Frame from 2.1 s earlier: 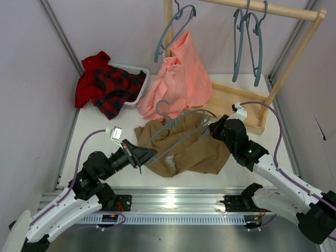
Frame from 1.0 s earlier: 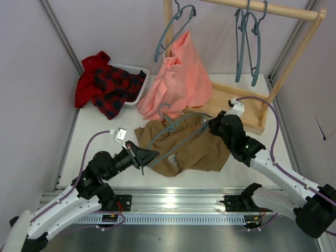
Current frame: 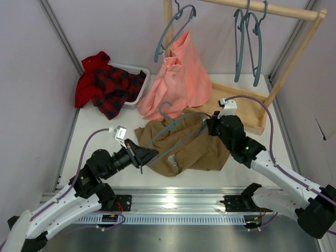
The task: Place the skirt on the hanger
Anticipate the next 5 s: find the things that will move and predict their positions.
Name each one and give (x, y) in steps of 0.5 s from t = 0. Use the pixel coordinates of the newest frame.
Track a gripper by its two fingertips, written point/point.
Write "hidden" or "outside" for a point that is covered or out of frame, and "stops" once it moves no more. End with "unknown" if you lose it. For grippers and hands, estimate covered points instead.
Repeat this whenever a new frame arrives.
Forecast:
brown skirt: (184, 144) (184, 143) (184, 143) (184, 144) (185, 144) (185, 144) (185, 144) (185, 144) (186, 145) (190, 147) (194, 149)
blue-grey plastic hanger: (176, 134) (175, 133) (173, 132) (175, 131) (183, 130) (192, 134) (197, 138) (202, 138) (205, 131) (211, 128) (217, 128)
robot's left gripper: (157, 151)/(158, 151) (155, 150)/(156, 150) (153, 150)/(153, 150) (153, 150)/(154, 150) (161, 148)/(162, 149) (173, 152)/(174, 153) (177, 152)/(178, 153) (183, 153)/(183, 154) (185, 151)/(186, 152) (167, 143)/(178, 156) (166, 160)/(178, 170)
robot's right gripper: (208, 120)/(208, 120) (206, 122)/(206, 122) (206, 125)/(206, 125) (201, 128)/(201, 128) (201, 132)/(211, 129) (192, 141)/(200, 137) (181, 144)/(190, 142) (179, 140)/(187, 141) (179, 138)/(179, 138) (189, 140)/(189, 140) (194, 136)/(194, 136)

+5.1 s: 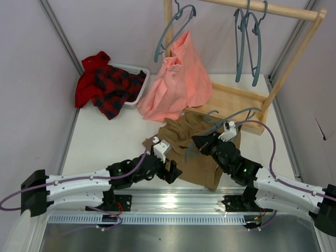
brown skirt: (196, 150) (196, 150) (196, 150) (197, 150) (198, 150) (198, 149) (196, 145) (192, 144) stops
blue-grey plastic hanger: (219, 128) (220, 128) (220, 128) (215, 127) (212, 127) (210, 126) (206, 121) (196, 119) (189, 120) stops
robot's left gripper: (168, 160)/(181, 171) (181, 147)/(190, 156) (197, 151)/(197, 151) (192, 145)/(193, 146) (190, 146)/(191, 147) (189, 146)/(190, 147) (187, 142)/(188, 143) (177, 139)/(178, 140) (170, 141)/(171, 142) stops
robot's right gripper: (194, 136)/(194, 136) (195, 139)/(195, 139) (196, 139)/(196, 139) (197, 154)/(205, 155) (204, 168)/(214, 169) (210, 172)/(217, 174) (193, 168)/(193, 168) (165, 162)/(165, 162) (160, 172)/(172, 168) (178, 171)/(187, 168) (178, 175)/(178, 175)

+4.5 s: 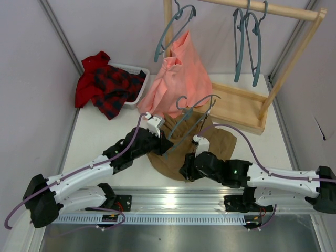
blue-grey plastic hanger: (189, 120) (188, 121) (183, 122) (181, 121) (181, 121) stops
robot's left gripper: (171, 142)/(172, 143) (171, 143)/(172, 144) (166, 145)/(167, 145) (166, 144)/(167, 144) (165, 144)/(166, 144) (165, 144)/(166, 145) (165, 145)/(166, 145) stops
robot's right gripper: (180, 171)/(187, 169) (176, 175)/(176, 175) (155, 172)/(156, 172) (159, 178)/(169, 174) (171, 173)/(180, 171) (175, 171)/(175, 171) (160, 172)/(168, 169) (160, 171)/(169, 169) (167, 173)/(174, 172) (170, 174)/(172, 174) (174, 169)/(174, 169)

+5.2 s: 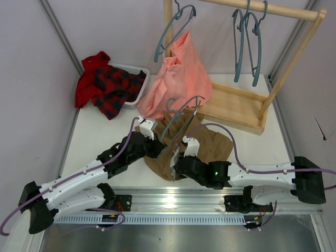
blue-grey plastic hanger: (178, 122) (179, 122) (179, 122) (178, 123) (179, 123) (187, 123) (193, 125) (194, 129) stops
robot's left gripper: (163, 144)/(164, 145) (163, 145)/(164, 145) (162, 146)/(163, 146) (162, 146)/(163, 146) (163, 145)/(164, 145) (170, 146)/(171, 146) (178, 151)/(179, 151) stops
robot's right gripper: (175, 166)/(175, 166) (175, 168)/(177, 168) (171, 170)/(176, 169) (171, 170)/(175, 170) (175, 165)/(175, 165) (177, 167)/(177, 167) (175, 162)/(175, 162) (175, 164)/(175, 164) (178, 159)/(178, 159) (177, 159)/(177, 159) (175, 159)/(175, 159)

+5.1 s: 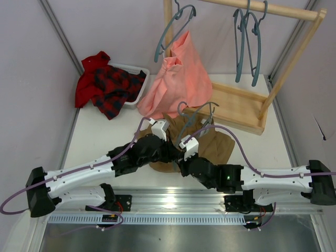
brown skirt: (187, 142) (187, 142) (188, 142) (188, 140) (187, 137) (181, 118) (184, 115) (187, 117) (186, 130) stops
blue-grey plastic hanger: (193, 128) (189, 127) (187, 129) (184, 118) (181, 106) (178, 64) (190, 57) (193, 61) (187, 83) (184, 91) (183, 90)
robot's left gripper: (179, 152)/(180, 153) (177, 151)/(178, 151) (175, 154)/(176, 154) (174, 149)/(175, 149) (161, 131)/(162, 132) (162, 81)/(164, 81) (173, 64)/(175, 65) (182, 60)/(183, 61) (172, 85)/(173, 86) (169, 96)/(170, 97) (165, 96)/(166, 97)
robot's right gripper: (175, 158)/(175, 158) (180, 154)/(180, 154) (186, 153)/(186, 153) (180, 160)/(193, 151) (228, 130)/(242, 133) (226, 130)/(247, 131) (210, 120)/(230, 118) (206, 111)/(226, 108) (189, 85)/(205, 89) (189, 75)/(201, 84) (196, 75)/(205, 86)

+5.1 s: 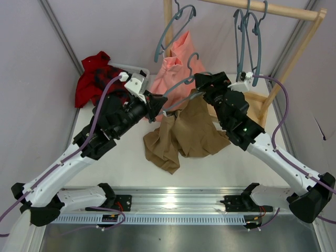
brown skirt: (185, 132) (185, 134) (188, 128) (188, 130) (188, 130) (188, 130) (188, 130) (188, 129) (186, 123) (187, 106) (191, 97)
blue-grey plastic hanger: (183, 90) (186, 97) (189, 92) (188, 97) (188, 98) (188, 98) (187, 98) (186, 96) (182, 77) (189, 47) (196, 35)
robot's left gripper: (165, 97)/(166, 97) (167, 103)/(168, 104) (172, 115)/(174, 117) (167, 91)/(181, 104) (170, 101)/(183, 113) (174, 110)/(180, 114) (179, 112)/(179, 112) (179, 109)/(180, 109) (177, 87)/(179, 87) (185, 53)/(186, 53) (192, 42)/(193, 42)
robot's right gripper: (197, 74)/(206, 84) (198, 72)/(202, 79) (199, 68)/(199, 69) (194, 76)/(194, 77) (195, 76)/(195, 76) (196, 75)/(196, 76) (197, 75)/(197, 76) (191, 70)/(198, 82) (207, 80)/(220, 92) (225, 101)/(246, 104) (226, 108)/(247, 111)

